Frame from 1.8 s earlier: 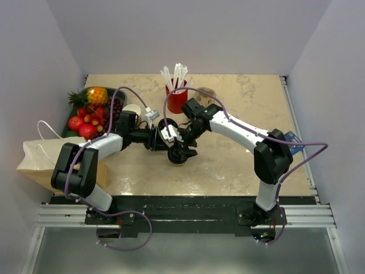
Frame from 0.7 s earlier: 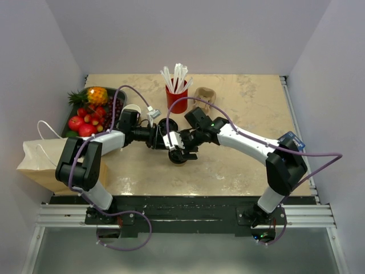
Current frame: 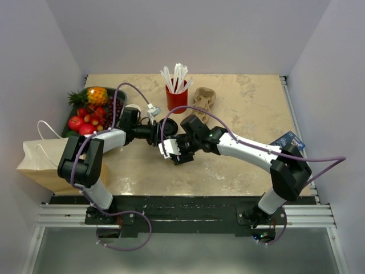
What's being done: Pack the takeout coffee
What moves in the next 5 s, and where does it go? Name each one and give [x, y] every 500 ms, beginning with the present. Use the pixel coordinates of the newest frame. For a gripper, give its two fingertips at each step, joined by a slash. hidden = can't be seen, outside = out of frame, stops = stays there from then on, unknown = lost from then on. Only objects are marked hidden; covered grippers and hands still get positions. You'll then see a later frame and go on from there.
brown coffee cup with black lid: [177, 152] [176, 148] [176, 148] [177, 147] [179, 145] [180, 144] [181, 143] [182, 142] stops
robot's left gripper: [169, 143]/[172, 145] [164, 148]/[167, 151] [163, 151]/[166, 152] [165, 149]/[167, 149] [166, 147]/[169, 146] [168, 148]/[171, 147] [169, 150]/[173, 147] [172, 151]/[175, 149] [174, 146]/[178, 146] [172, 151]/[176, 152] [167, 145]/[171, 147]
robot's right gripper: [178, 160]/[174, 147] [175, 156]/[172, 143] [174, 155]/[171, 142] [175, 153]/[173, 139] [176, 149]/[176, 136] [178, 149]/[178, 136] [178, 149]/[178, 136] [178, 151]/[178, 137] [183, 147]/[184, 133] [189, 139]/[191, 127] [193, 122]/[202, 110]

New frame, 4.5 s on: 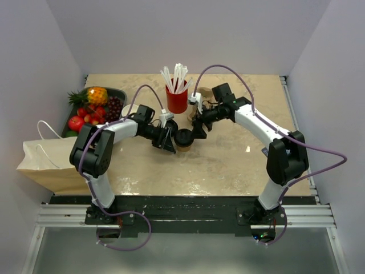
robot's left gripper: [172, 151]/[176, 152] [166, 143]/[169, 145] [145, 97]/[152, 104] [135, 80]/[146, 91] [104, 90]/[118, 104] [86, 107]/[102, 119] [80, 115]/[94, 128] [92, 125]/[104, 138] [97, 126]/[108, 139] [99, 126]/[110, 138] [102, 127]/[112, 139]
robot's right gripper: [189, 138]/[191, 126] [195, 119]/[205, 107] [216, 92]/[237, 85] [218, 99]/[238, 90] [210, 105]/[228, 96] [207, 105]/[225, 98] [206, 107]/[220, 98] [199, 107]/[204, 101] [198, 106]/[202, 100] [200, 107]/[203, 102] [201, 106]/[203, 102]

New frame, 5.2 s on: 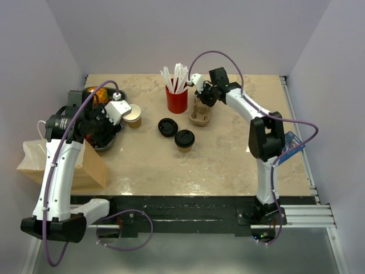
brown pulp cup carrier: [202, 106] [203, 106] [203, 106] [203, 106] [203, 106] [202, 105] [204, 102] [212, 99] [223, 97] [228, 98] [229, 102]
brown pulp cup carrier: [202, 107] [203, 107] [203, 107] [203, 107] [203, 107] [202, 107] [204, 104] [212, 101] [223, 99] [228, 99] [229, 104]
robot's left gripper: [104, 127]/[114, 139] [107, 129]/[117, 141] [109, 131]/[118, 142] [108, 131]/[118, 142] [109, 132]/[118, 143] [109, 132]/[118, 143] [111, 134]/[119, 144] [115, 136]/[123, 146] [118, 138]/[126, 147] [121, 138]/[128, 147] [122, 138]/[128, 147]
robot's right gripper: [203, 103]/[203, 102] [202, 100]/[206, 94] [203, 104]/[208, 97] [201, 106]/[205, 99] [201, 108]/[205, 101] [201, 108]/[204, 103] [200, 102]/[203, 97] [211, 101]/[217, 98] [224, 94]/[231, 94] [226, 94]/[233, 94] [224, 97]/[235, 95]

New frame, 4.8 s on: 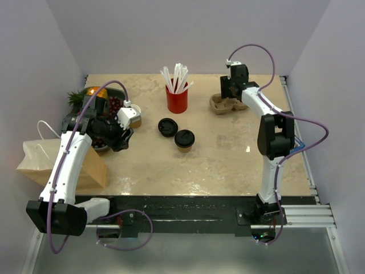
robot's right gripper: [224, 95]/[236, 93] [226, 99]/[235, 97] [228, 97]/[234, 96] [228, 98]/[235, 96] [230, 98]/[235, 97] [235, 89]/[237, 89] [231, 101]/[237, 99] stops

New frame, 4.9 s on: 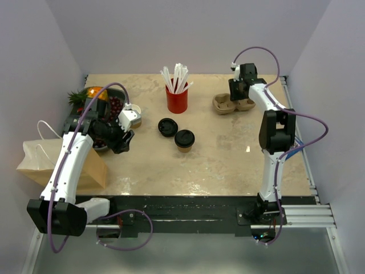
robot's right gripper: [232, 99]/[237, 98] [237, 91]/[237, 91] [231, 100]/[240, 98] [230, 101]/[239, 99] [231, 100]/[238, 99] [232, 99]/[237, 98] [230, 100]/[239, 98] [230, 102]/[238, 101] [231, 102]/[238, 100] [232, 97]/[240, 95] [229, 94]/[238, 91]

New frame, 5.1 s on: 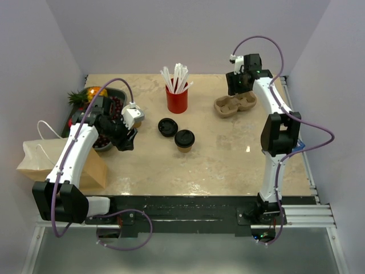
brown pulp cup carrier: [235, 104] [235, 104] [235, 104] [236, 103] [239, 101] [240, 102] [238, 109] [246, 142] [250, 154] stops
robot's left gripper: [128, 141]/[133, 148] [128, 142]/[133, 149] [129, 142]/[134, 149] [129, 142]/[134, 149] [129, 142]/[134, 149] [129, 142]/[134, 149] [130, 143]/[134, 150] [132, 129]/[136, 137] [131, 119]/[135, 128] [120, 101]/[128, 113] [46, 69]/[70, 75]
robot's right gripper: [229, 94]/[239, 91] [228, 100]/[237, 98] [230, 101]/[237, 99] [232, 101]/[237, 99] [235, 97]/[240, 95] [235, 93]/[240, 91] [234, 103]/[239, 100] [242, 145]/[244, 138] [247, 155]/[247, 147] [241, 147]/[242, 134] [168, 105]/[174, 92]

